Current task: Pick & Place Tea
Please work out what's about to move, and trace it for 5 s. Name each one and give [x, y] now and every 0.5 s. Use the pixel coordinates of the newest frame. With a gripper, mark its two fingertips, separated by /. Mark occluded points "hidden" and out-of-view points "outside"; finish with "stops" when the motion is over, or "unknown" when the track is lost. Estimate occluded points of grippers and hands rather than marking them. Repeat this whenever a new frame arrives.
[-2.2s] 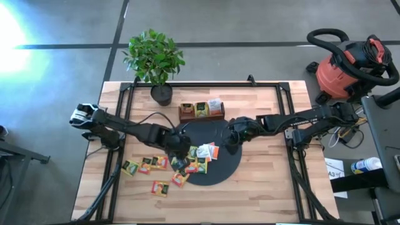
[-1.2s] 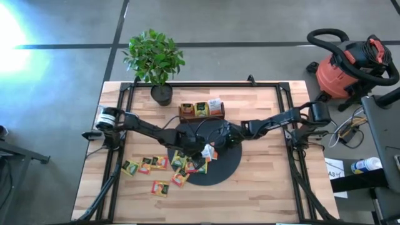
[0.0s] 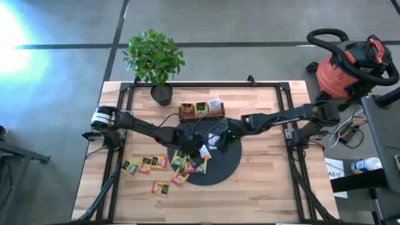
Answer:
white and orange tea bag: [214, 141] [216, 132] [216, 130] [215, 129] [213, 128] [211, 128] [210, 133] [210, 143] [209, 153] stops
robot's left gripper: [199, 154]/[200, 156] [206, 123]/[207, 124] [207, 122]/[209, 123] [207, 122]/[209, 124] [210, 123]/[210, 124] [209, 122]/[209, 122] [206, 135]/[206, 135] [202, 155]/[202, 156] [203, 157]/[203, 157] [196, 158]/[196, 158] [194, 138]/[194, 138]
robot's right gripper: [219, 140]/[219, 140] [224, 135]/[224, 135] [224, 130]/[224, 130] [224, 128]/[224, 128] [222, 123]/[222, 123] [225, 128]/[226, 125] [224, 132]/[225, 126] [224, 150]/[226, 145] [217, 153]/[221, 151] [219, 153]/[218, 145] [211, 137]/[210, 130]

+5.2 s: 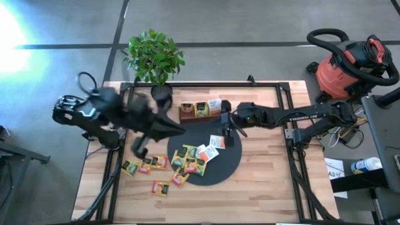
robot's left gripper: [184, 132]/[184, 132] [165, 145]/[165, 145] [181, 179]/[181, 179] [179, 186]/[179, 186] [174, 194]/[174, 194] [172, 196]/[172, 196] [169, 190]/[169, 190] [165, 187]/[165, 187] [155, 190]/[155, 190] [164, 178]/[164, 178] [174, 131]/[174, 131]
robot's right gripper: [208, 128]/[208, 122] [207, 121]/[207, 118] [211, 125]/[211, 122] [211, 124]/[211, 122] [211, 124]/[212, 122] [211, 125]/[212, 122] [212, 125]/[212, 123] [212, 127]/[212, 125] [212, 128]/[212, 126] [211, 131]/[211, 130] [250, 121]/[250, 121]

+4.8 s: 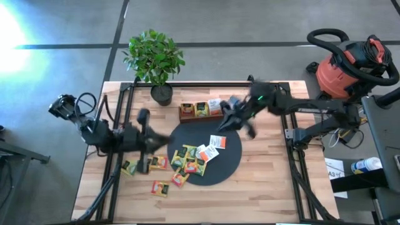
white and orange tea bag: [209, 153] [209, 153] [209, 153] [209, 153] [209, 153] [209, 153] [209, 153] [209, 153] [212, 152] [216, 151] [216, 125]
robot's left gripper: [174, 140]/[174, 140] [175, 133]/[175, 133] [175, 134]/[175, 134] [176, 134]/[176, 134] [176, 134]/[176, 134] [186, 131]/[187, 133] [194, 154]/[195, 156] [200, 159]/[201, 161] [205, 157]/[206, 159] [205, 156]/[206, 158] [207, 154]/[208, 156]
robot's right gripper: [219, 131]/[219, 131] [276, 123]/[276, 123] [264, 128]/[264, 128] [264, 128]/[264, 128] [241, 129]/[241, 129] [230, 139]/[231, 137] [215, 152]/[219, 151] [215, 152]/[219, 152] [213, 151]/[217, 150] [217, 153]/[218, 153] [225, 122]/[225, 122]

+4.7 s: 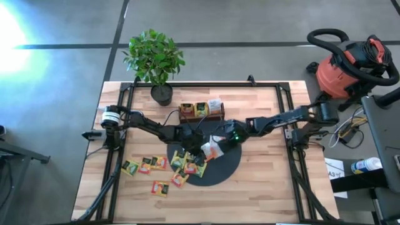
white and orange tea bag: [217, 150] [216, 109] [215, 109] [212, 110] stops
robot's left gripper: [204, 157]/[205, 159] [211, 142]/[212, 144] [199, 123]/[200, 125] [197, 122]/[198, 124] [197, 122]/[198, 124] [193, 129]/[195, 131] [203, 145]/[205, 147] [201, 149]/[202, 151] [198, 137]/[200, 139] [198, 143]/[199, 144] [200, 148]/[202, 149]
robot's right gripper: [221, 148]/[221, 148] [224, 108]/[224, 108] [219, 106]/[219, 106] [214, 108]/[214, 108] [211, 108]/[211, 106] [209, 107]/[209, 101] [225, 134]/[226, 130] [220, 154]/[220, 150] [214, 160]/[214, 157] stops

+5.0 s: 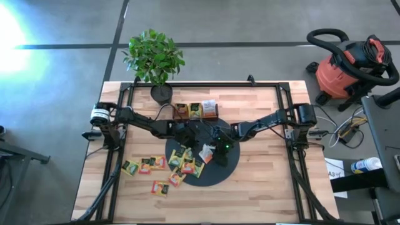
white and orange tea bag: [207, 153] [207, 152] [207, 150] [207, 149] [208, 146] [212, 142] [211, 141] [209, 137] [210, 122] [211, 107] [210, 107]
white and orange tea bag: [216, 143] [215, 144] [214, 144] [212, 145] [209, 148] [209, 148] [210, 147] [210, 146] [212, 143] [214, 140] [214, 140]
robot's left gripper: [200, 148]/[202, 149] [199, 146]/[201, 147] [198, 151]/[200, 152] [203, 147]/[204, 148] [204, 147]/[204, 147] [206, 148]/[206, 148] [207, 147]/[207, 147] [206, 146]/[206, 146] [206, 141]/[206, 142] [196, 125]/[197, 127] [194, 125]/[195, 127]
robot's right gripper: [212, 159]/[213, 157] [212, 159]/[213, 157] [212, 158]/[212, 156] [209, 158]/[210, 156] [210, 147]/[210, 144] [212, 144]/[211, 137] [209, 146]/[208, 138] [209, 144]/[209, 141] [212, 140]/[212, 140] [215, 110]/[215, 110] [210, 104]/[210, 104]

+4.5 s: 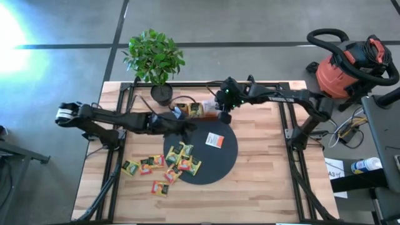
robot's right gripper: [215, 110]/[215, 110] [210, 104]/[210, 104] [212, 110]/[212, 110] [214, 111]/[214, 111] [209, 107]/[209, 106] [210, 108]/[210, 103] [211, 102]/[211, 97] [212, 101]/[213, 96] [220, 111]/[220, 107] [229, 126]/[230, 121] [231, 142]/[233, 138]

